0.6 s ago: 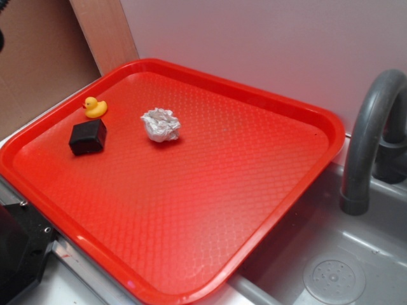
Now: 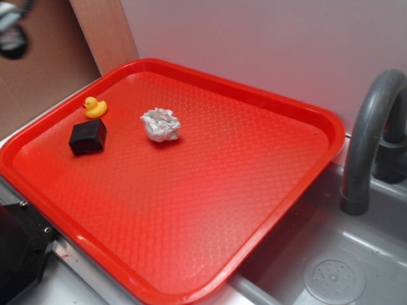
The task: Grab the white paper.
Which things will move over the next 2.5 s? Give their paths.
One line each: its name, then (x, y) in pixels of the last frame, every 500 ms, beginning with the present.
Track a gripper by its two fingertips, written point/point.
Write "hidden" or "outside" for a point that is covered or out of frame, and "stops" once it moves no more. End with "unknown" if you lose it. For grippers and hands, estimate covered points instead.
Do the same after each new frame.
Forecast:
crumpled white paper: (161, 125) (161, 125) (161, 125) (160, 126) (145, 120) (116, 108)
black robot gripper: (0, 48)/(8, 55) (82, 50)/(111, 61) (135, 87)/(164, 100) (143, 113)/(166, 125) (134, 124)/(153, 134) (105, 115)/(125, 124)

